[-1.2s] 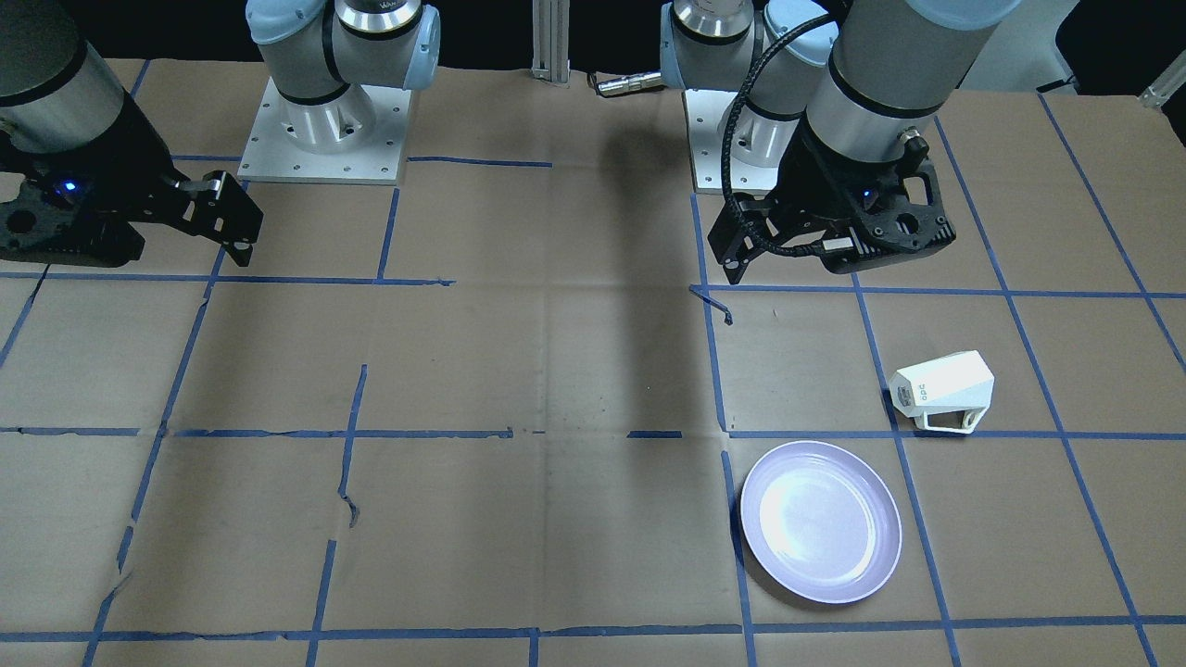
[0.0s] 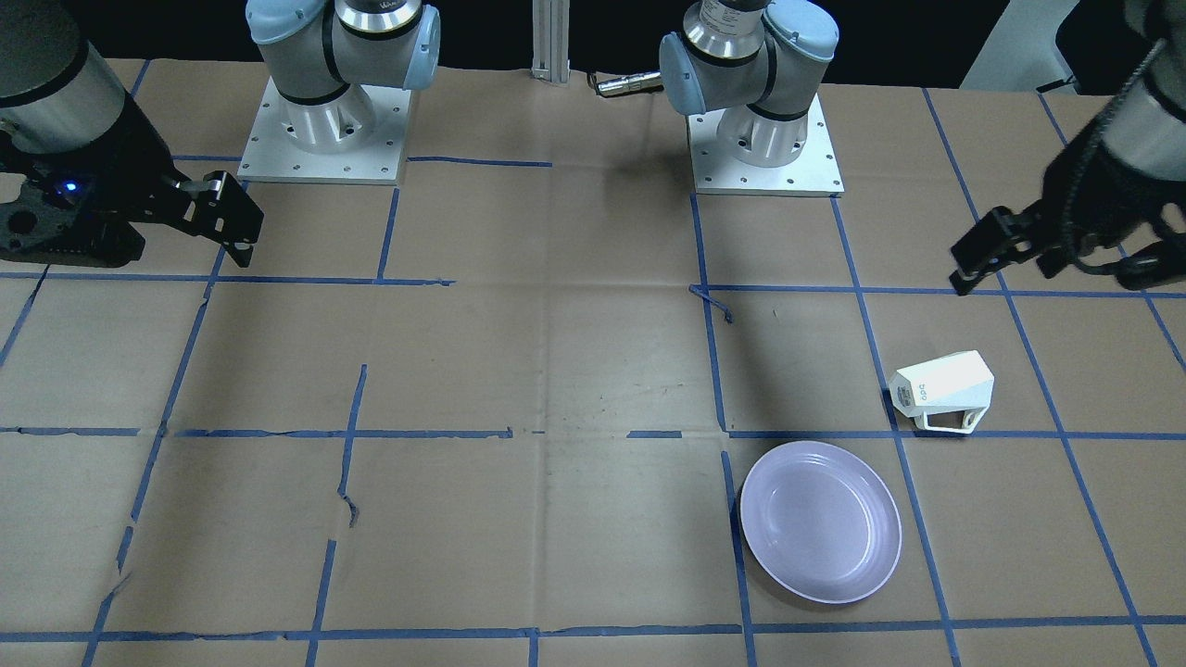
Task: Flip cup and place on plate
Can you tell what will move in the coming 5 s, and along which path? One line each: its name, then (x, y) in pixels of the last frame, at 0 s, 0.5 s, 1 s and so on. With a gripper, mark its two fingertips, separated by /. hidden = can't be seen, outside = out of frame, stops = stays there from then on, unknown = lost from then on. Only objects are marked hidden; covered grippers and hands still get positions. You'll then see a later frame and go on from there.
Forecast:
white faceted cup with handle: (943, 389) (943, 389) (943, 389) (943, 389) (943, 389) (943, 389) (943, 389) (943, 389) (967, 368) (1005, 335) (989, 349)
robot's left gripper: (1037, 271)/(957, 286) outside/(1122, 251) (1173, 278)/(1118, 270) (1103, 345)/(1094, 326) (1029, 371)/(1052, 347) (990, 383)/(1020, 358) (963, 382)/(993, 357) (960, 379)/(976, 363) (980, 367)/(981, 366) (1042, 316)/(1043, 315) (1022, 335)/(1022, 334)

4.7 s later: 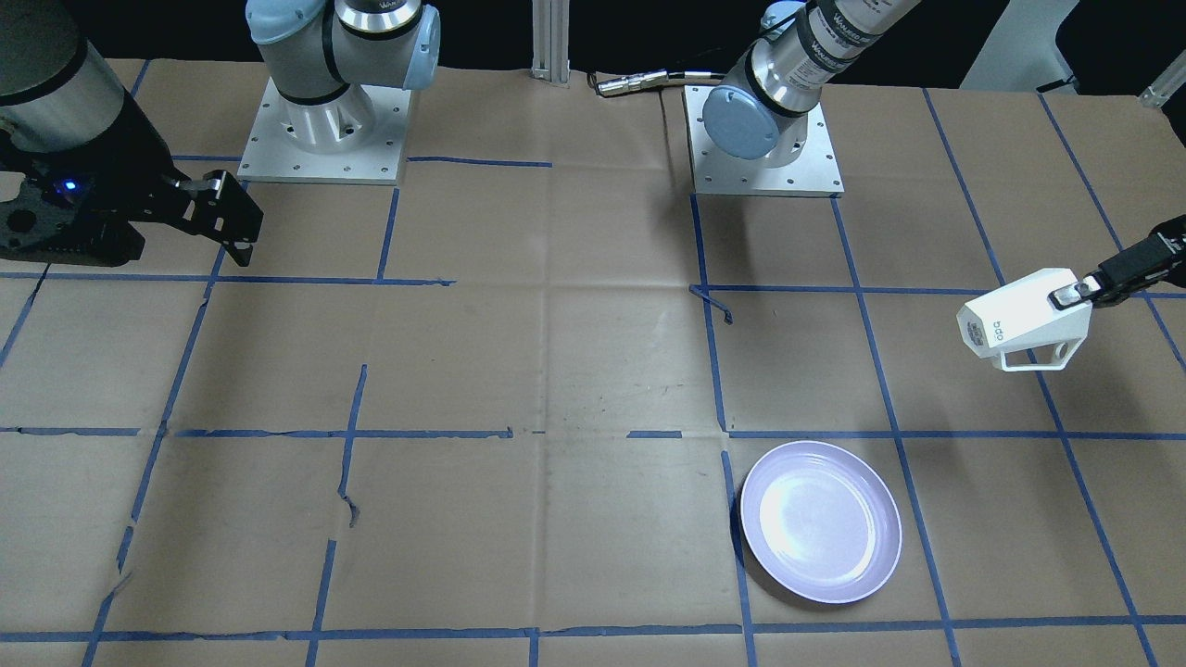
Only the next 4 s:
white faceted cup with handle: (1023, 319) (958, 377) (893, 435) (863, 474) (841, 506) stops
robot's left gripper: (1046, 309)/(1047, 307) (975, 376)/(974, 376) (872, 426)/(869, 426) (837, 465)/(834, 465) (817, 502)/(814, 502) (833, 496)/(798, 496) (870, 394)/(788, 396) (832, 275)/(744, 279) (823, 248)/(735, 251)

